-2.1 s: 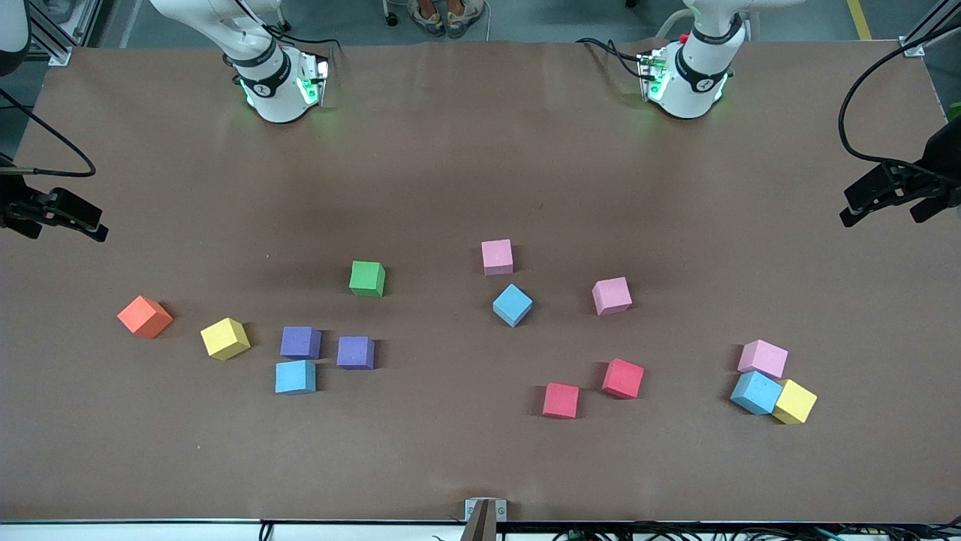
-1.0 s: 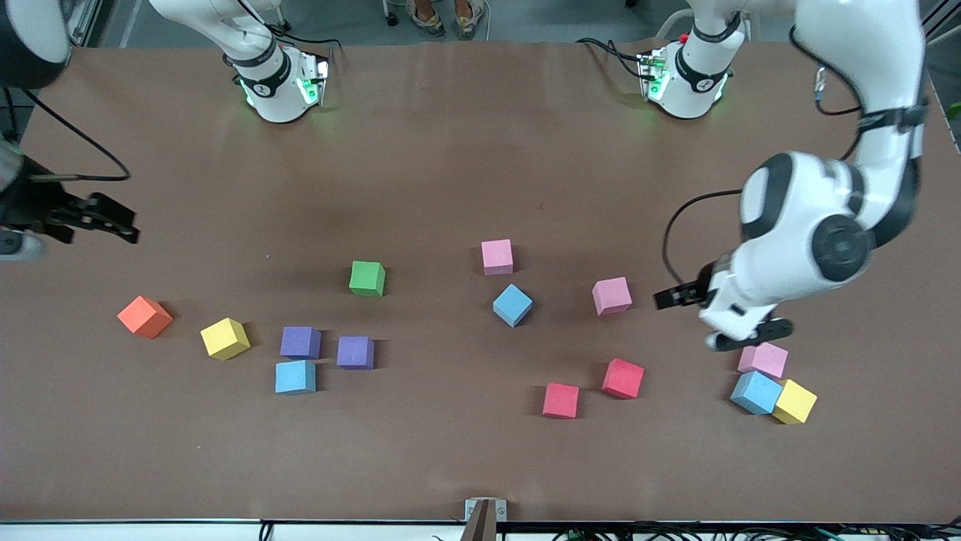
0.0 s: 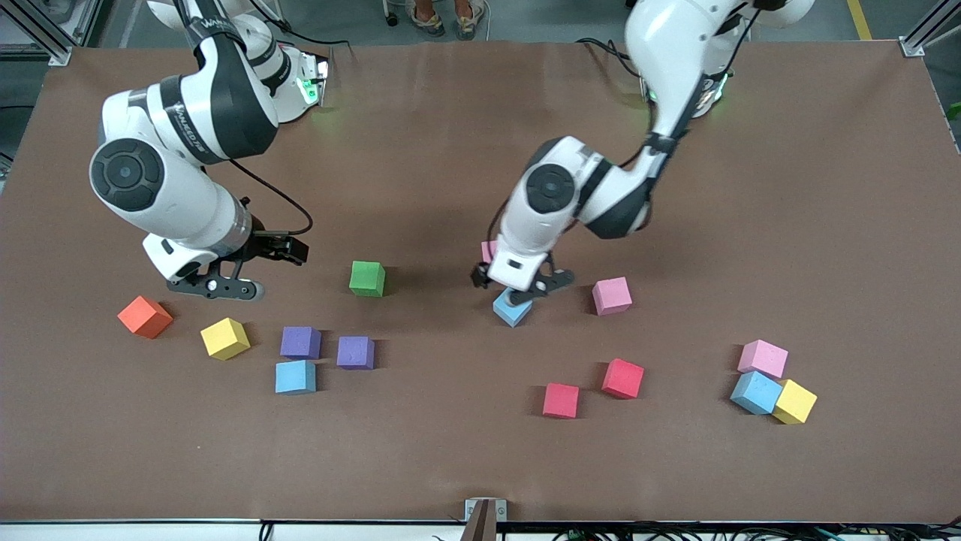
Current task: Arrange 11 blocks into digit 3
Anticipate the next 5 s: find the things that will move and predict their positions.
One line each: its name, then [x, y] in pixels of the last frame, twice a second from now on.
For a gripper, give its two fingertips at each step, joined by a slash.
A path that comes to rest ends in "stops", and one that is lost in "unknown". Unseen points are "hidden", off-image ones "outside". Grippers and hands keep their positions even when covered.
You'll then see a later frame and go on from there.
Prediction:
pink block: [497, 257] hidden [497, 255] [490, 226] [484, 197] [473, 185] stops
robot's left gripper: [484, 285]/[522, 270] [478, 279]/[515, 270] [474, 262]/[510, 255] [497, 251]/[504, 249] [483, 194]/[488, 193] [470, 186]/[474, 185] [472, 186]/[477, 186] [471, 187]/[475, 187] [452, 185]/[487, 185] [442, 179]/[481, 178] [489, 221]/[530, 214]
robot's right gripper: [249, 255]/[299, 260] [257, 272]/[304, 282] [265, 280]/[311, 290] [310, 282]/[355, 287] [330, 275]/[372, 274] [335, 274]/[375, 270] [341, 271]/[380, 267] [348, 271]/[386, 267] [351, 271]/[384, 267] [356, 270]/[380, 268] [358, 270]/[380, 272]

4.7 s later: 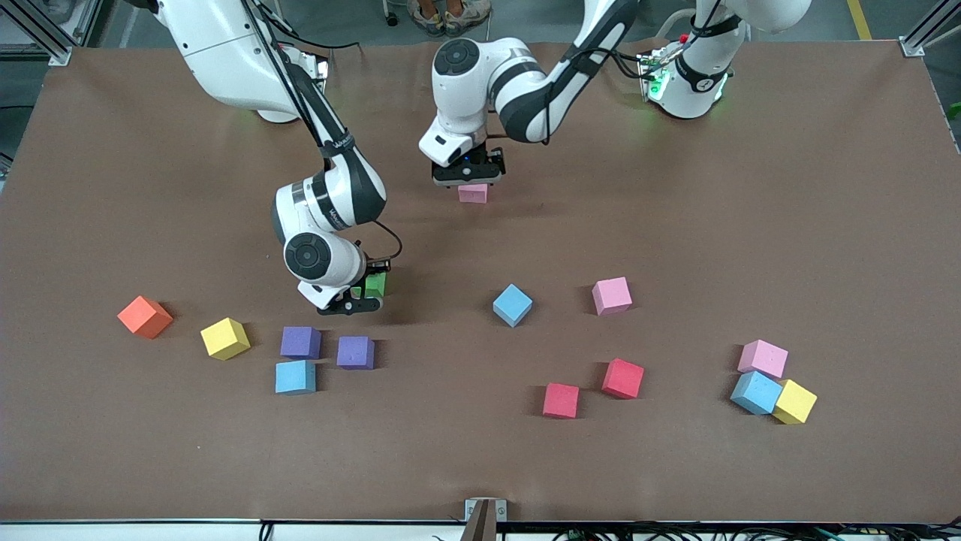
green block: [369, 280] [364, 277] [354, 273] [339, 264] [355, 240] [377, 217] [409, 199] [427, 193] [436, 191] stops
pink block: [611, 296] [611, 296] [611, 296] [611, 296] [613, 299] [603, 287] [559, 250] [518, 228] [513, 210] [507, 196] [503, 185]
robot's left gripper: [450, 186]/[489, 183] [533, 246]/[575, 237] [610, 286]/[651, 276] [592, 298]/[630, 289] [597, 301]/[621, 295] [614, 292]/[616, 290] [557, 247]/[557, 246] [514, 229]/[514, 228] [514, 210]/[514, 209] [507, 185]/[507, 184] [503, 187]/[503, 186]
robot's right gripper: [357, 270]/[379, 268] [366, 264]/[388, 269] [340, 254]/[361, 263] [333, 245]/[352, 259] [338, 228]/[351, 248] [390, 199]/[395, 219] [419, 182]/[422, 203] [430, 182]/[432, 202] [440, 177]/[443, 196] stops

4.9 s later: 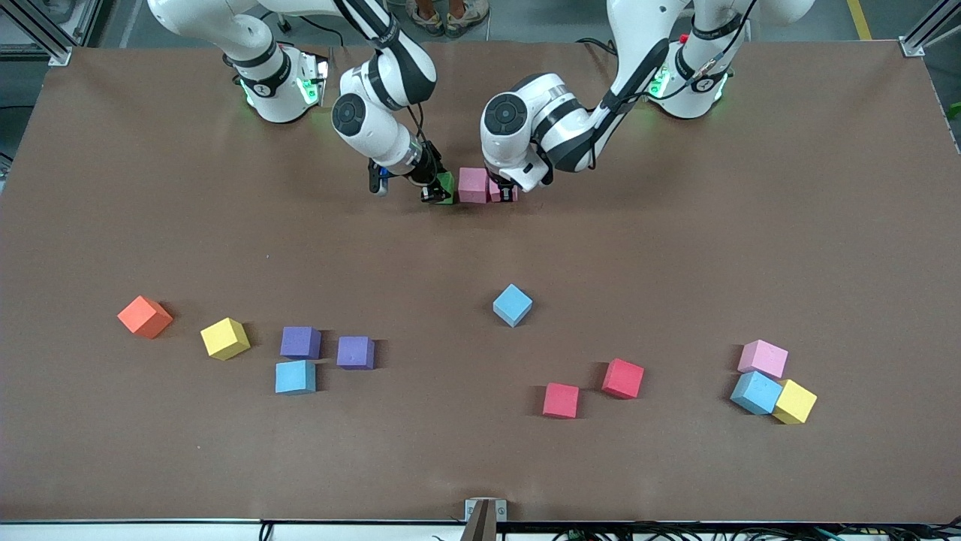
robot's left gripper: [503, 186]/[503, 185] [502, 189]/[502, 188] [499, 188]/[499, 187] [499, 186]/[499, 185] [499, 187]/[498, 183] [501, 202]/[500, 168] [501, 184]/[502, 149] [523, 209]/[534, 173] [626, 301]/[652, 268] [735, 329]/[772, 307] [738, 331]/[780, 322]
robot's right gripper: [445, 175]/[447, 195] [449, 171]/[451, 189] [449, 173]/[450, 192] [449, 175]/[450, 194] [451, 172]/[452, 190] [451, 167]/[452, 193] [449, 164]/[450, 198] [445, 168]/[445, 203] [445, 171]/[445, 207] [418, 217]/[422, 251] [398, 253]/[413, 279]

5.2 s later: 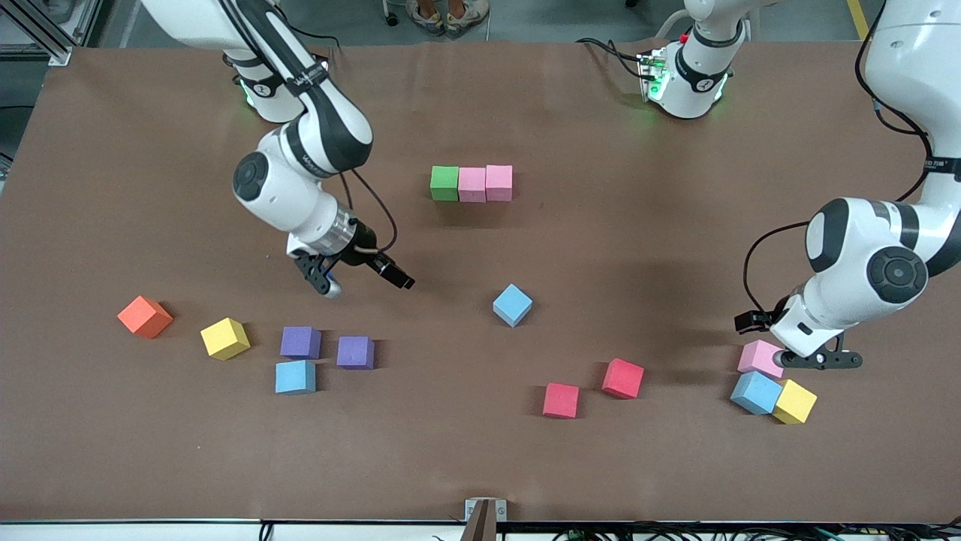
pink block: [763, 359] [763, 359] [763, 359] [763, 359] [763, 359] [757, 359] [740, 361] [726, 363] [705, 362] stops
purple block: [356, 352] [356, 352] [356, 352] [356, 352] [356, 352] [356, 352] [356, 352] [356, 352] [375, 341] [406, 293] [423, 258]
robot's left gripper: [744, 331]/[789, 331] [756, 345]/[800, 353] [751, 355]/[795, 364] [750, 362]/[776, 367] [761, 366]/[767, 367] [757, 363]/[763, 363] [741, 365]/[746, 364] [728, 367]/[733, 366] [706, 366]/[711, 364] stops
robot's right gripper: [386, 262]/[410, 284] [325, 285]/[362, 297] [321, 320]/[364, 321] [327, 348]/[368, 347] [319, 358]/[360, 355] [330, 356]/[370, 352] [329, 358]/[366, 354] [339, 359]/[365, 357] [353, 353]/[377, 351] [397, 296]/[421, 293] [422, 253]/[445, 250]

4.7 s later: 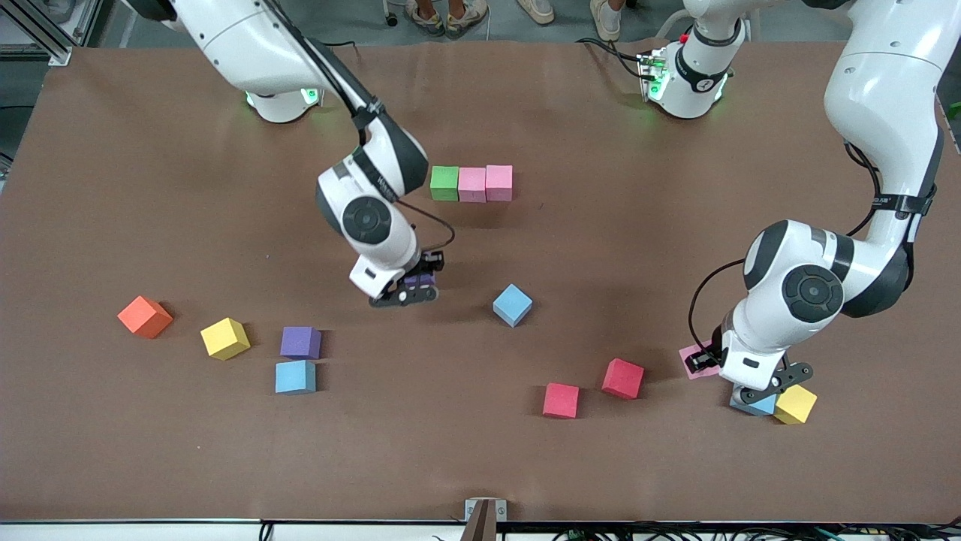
purple block: [419, 272] [426, 249] [433, 229] [440, 219] [442, 216] [443, 214] [445, 212] stops
robot's left gripper: [705, 364]/[710, 362] [699, 362]/[703, 360] [698, 362]/[703, 360] [697, 362]/[702, 359] [696, 362]/[701, 359] [687, 361]/[692, 358] [685, 360]/[690, 358] [690, 353]/[695, 351] stops
robot's right gripper: [406, 274]/[430, 271] [424, 246]/[446, 243] [423, 234]/[445, 233] [429, 223]/[451, 222] [429, 219]/[451, 218] [431, 217]/[453, 216] [434, 213]/[455, 211] stops

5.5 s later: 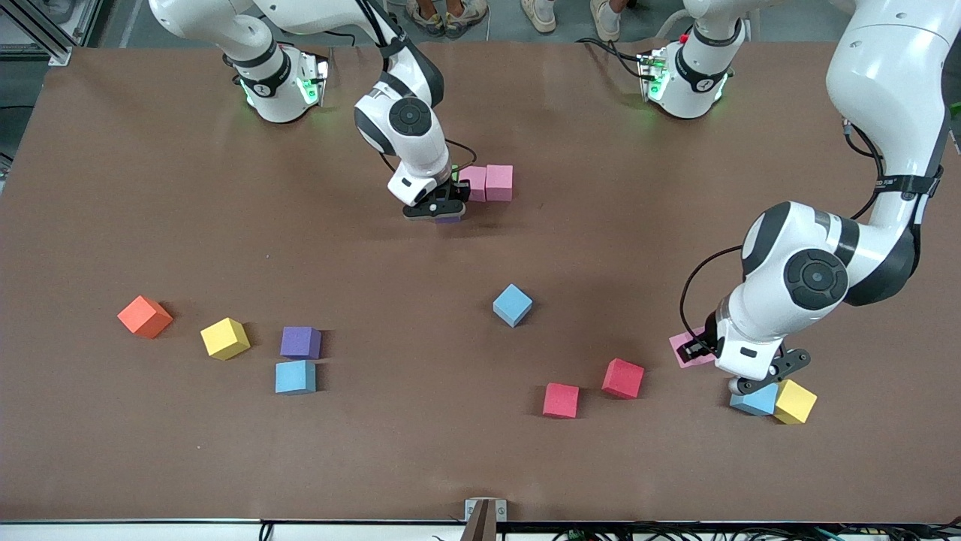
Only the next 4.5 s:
robot's right gripper: [434, 209]/[455, 207] [433, 209]/[455, 207] [416, 214]/[452, 212] [422, 229]/[462, 234] [309, 304]/[349, 316] [262, 334]/[303, 327] [273, 338]/[313, 326] [277, 340]/[315, 329] [282, 341]/[320, 331] [279, 347]/[314, 338]

